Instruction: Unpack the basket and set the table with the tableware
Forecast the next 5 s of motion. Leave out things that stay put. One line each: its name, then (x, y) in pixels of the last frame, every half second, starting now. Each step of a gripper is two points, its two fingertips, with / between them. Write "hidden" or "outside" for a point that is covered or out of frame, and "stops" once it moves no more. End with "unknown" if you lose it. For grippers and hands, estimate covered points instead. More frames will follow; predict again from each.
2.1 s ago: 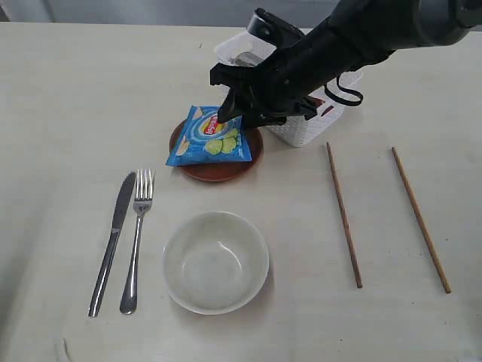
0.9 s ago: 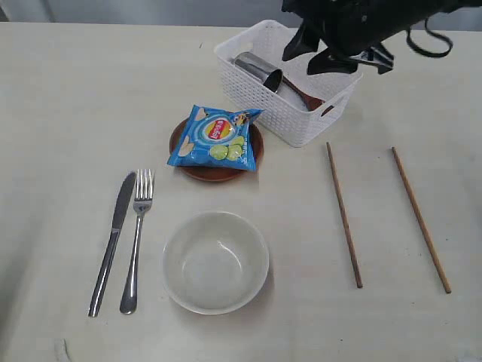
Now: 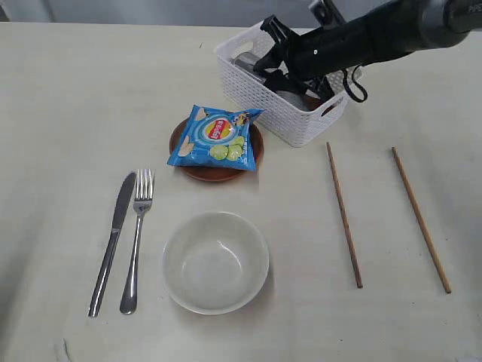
steel cup: (256, 72) (261, 69) (280, 54) (216, 35) (141, 87) (139, 112) (142, 120) (142, 123) (139, 125) stops
robot's right gripper: (254, 67)/(270, 86) (259, 60)/(261, 62) (274, 33)/(277, 35) (200, 16)/(204, 17) (116, 83)/(121, 82) (119, 113)/(123, 112) (123, 123)/(127, 122) (122, 125)/(127, 123) (97, 98)/(126, 86) (140, 14)/(172, 9) (318, 19)/(345, 20)

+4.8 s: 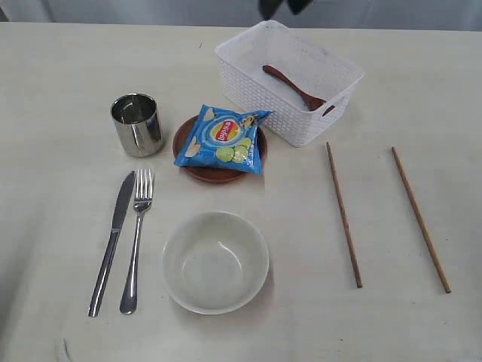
robot's right gripper: (270, 14)/(300, 9) (292, 39)/(315, 36) (287, 97)/(306, 91) (279, 95)/(297, 90) (268, 74)/(287, 64) (276, 74)/(294, 65) (279, 88)/(300, 80) (272, 97)/(292, 90) (283, 99)/(287, 98) (277, 93)/(281, 92) (278, 56)/(281, 55)

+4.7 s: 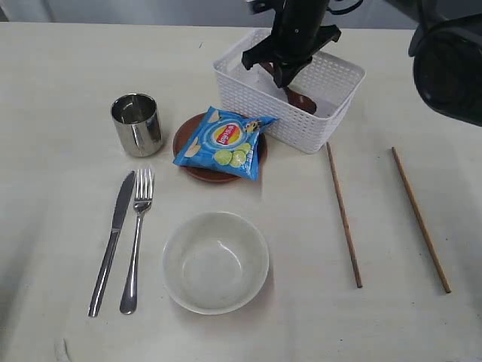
brown wooden spoon: (290, 90) (298, 78) (278, 98) (218, 164) (184, 210) (191, 222) (198, 235) (192, 247) stops
wooden chopstick: (344, 215) (344, 215) (344, 215) (344, 215) (344, 215) (344, 215) (344, 215) (344, 215) (344, 215) (347, 217) (354, 221)
robot's right gripper: (276, 84)/(280, 83) (279, 12)/(283, 11) (256, 95)/(261, 93) (173, 176)/(178, 172) (169, 205)/(174, 201) (174, 215)/(178, 211) (186, 229)/(190, 224) (184, 244)/(204, 219) (294, 131)/(323, 112) (343, 184)/(371, 182) (331, 199)/(356, 195)

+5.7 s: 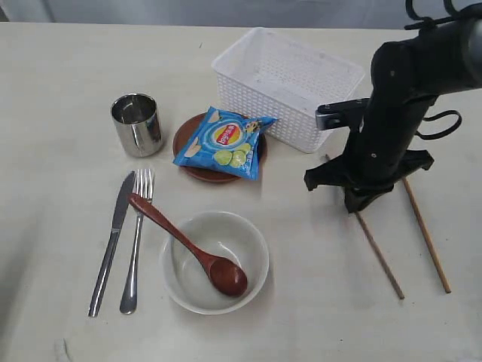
wooden chopstick: (364, 226) (322, 241) (206, 255) (201, 257) (196, 259) stops
wooden chopstick: (421, 219) (421, 219) (421, 219) (421, 219) (421, 219) (421, 219) (421, 219) (421, 219) (421, 219) (428, 233) (351, 236)
robot's right gripper: (351, 207)/(355, 206) (307, 212)/(312, 212) (205, 217)/(209, 219) (195, 224)/(199, 225) (190, 225)/(207, 231) (177, 200)/(212, 205) (341, 169)/(377, 166) (408, 204)/(443, 202) (401, 219)/(430, 216) (423, 228)/(427, 227) (256, 224)/(260, 225)

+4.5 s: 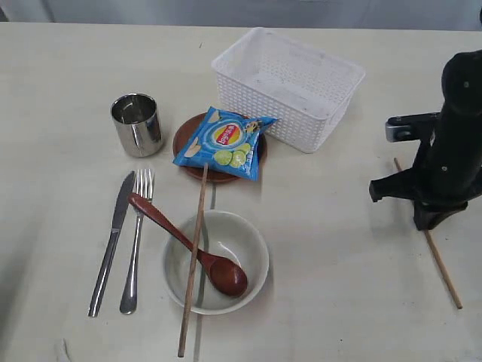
wooden chopstick: (428, 233) (351, 236) (273, 238) (211, 243) (206, 244) (209, 244) (212, 250) (216, 251) (216, 252) (214, 251) (210, 251)
robot's right gripper: (423, 228)/(427, 227) (256, 224)/(260, 225) (219, 238)/(224, 239) (211, 227)/(215, 228) (203, 228)/(207, 229) (206, 229)/(210, 231) (210, 235)/(215, 236) (198, 231)/(230, 241) (189, 236)/(222, 241) (184, 236)/(217, 243) (175, 230)/(208, 239)

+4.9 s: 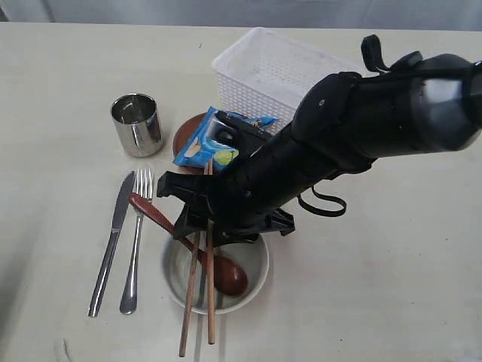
robot's right gripper: (176, 232)/(209, 241) (175, 227)/(208, 237) (199, 228)/(231, 238) (198, 133)/(212, 135) outside outside stops

